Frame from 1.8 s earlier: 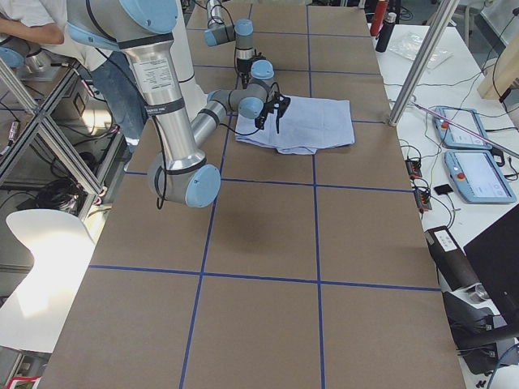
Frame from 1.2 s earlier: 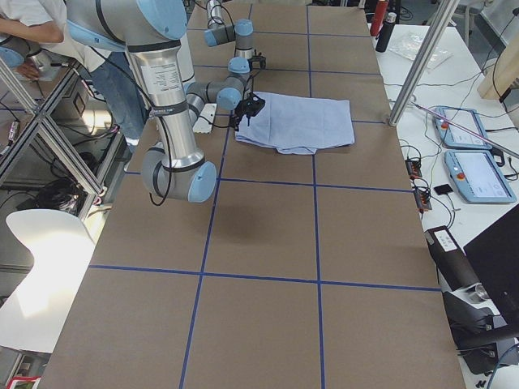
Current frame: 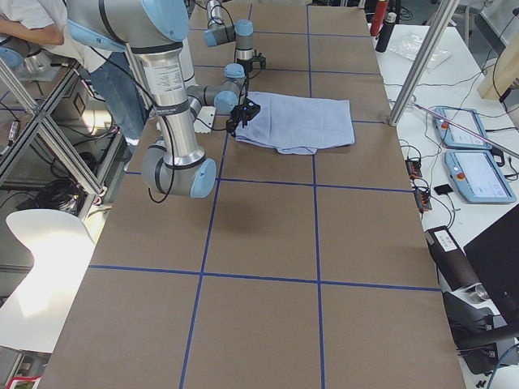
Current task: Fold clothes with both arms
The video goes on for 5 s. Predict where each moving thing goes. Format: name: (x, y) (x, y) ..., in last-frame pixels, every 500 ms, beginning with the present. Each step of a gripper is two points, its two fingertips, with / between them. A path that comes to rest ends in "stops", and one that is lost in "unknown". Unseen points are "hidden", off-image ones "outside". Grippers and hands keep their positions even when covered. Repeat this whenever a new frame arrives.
light blue shirt: (296, 122) (296, 122) (296, 122) (296, 122) (296, 122) (296, 121) (282, 119) (269, 117) (255, 114) (255, 114) (259, 116)
robot's left gripper: (245, 96)/(245, 96) (245, 96)/(245, 96) (245, 96)/(245, 96) (245, 96)/(245, 96) (245, 96)/(245, 96) (245, 94)/(245, 94) (241, 85)/(241, 85) (224, 73)/(224, 73) (214, 61)/(214, 61) (227, 65)/(227, 65) (249, 73)/(249, 73)
robot's right gripper: (245, 125)/(234, 136) (244, 127)/(234, 138) (243, 128)/(232, 139) (242, 130)/(234, 138) (240, 132)/(239, 133) (241, 125)/(240, 125) (232, 118)/(231, 118) (214, 104)/(213, 104) (206, 96)/(206, 96) (228, 95)/(228, 96) (250, 106)/(250, 106)

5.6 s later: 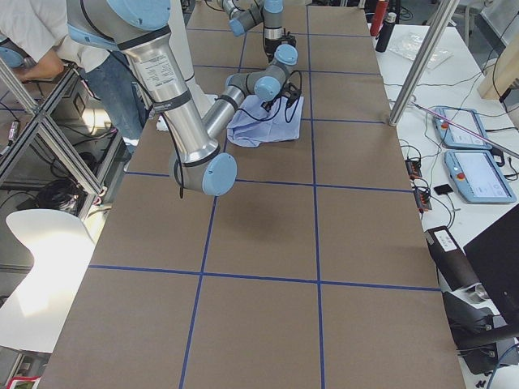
light blue shirt: (264, 118) (271, 118) (277, 118) stops
robot's left gripper: (272, 79)/(272, 79) (279, 85)/(279, 85) (288, 89)/(289, 89) (291, 91)/(291, 91) (299, 80)/(302, 85) (301, 71)/(305, 77) (306, 62)/(307, 69) (306, 57)/(308, 64) (305, 54)/(307, 60) (306, 51)/(308, 57) (316, 28)/(314, 34)
robot's right gripper: (267, 110)/(267, 111) (278, 111)/(278, 112) (289, 114)/(289, 114) (295, 119)/(294, 120) (307, 110)/(299, 120) (302, 101)/(293, 115) (286, 99)/(281, 113) (289, 103)/(286, 115) (304, 105)/(304, 118) (320, 97)/(320, 110) (343, 104)/(345, 118)

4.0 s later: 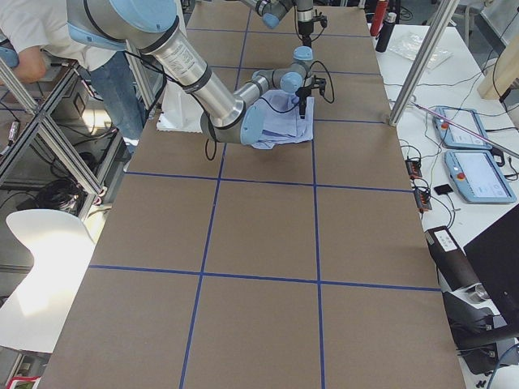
robot's left gripper: (305, 54)/(307, 60) (306, 51)/(308, 57) (315, 29)/(314, 35) outside/(313, 4) outside/(307, 0) outside outside outside outside stops
robot's right gripper: (304, 105)/(303, 118) (320, 97)/(320, 110) (342, 104)/(345, 118) (354, 155)/(362, 174) (324, 230)/(335, 255) (305, 252)/(314, 279) (290, 259)/(297, 288) (289, 259)/(295, 288) (291, 252)/(293, 281) (292, 248)/(293, 276) (287, 249)/(288, 277)

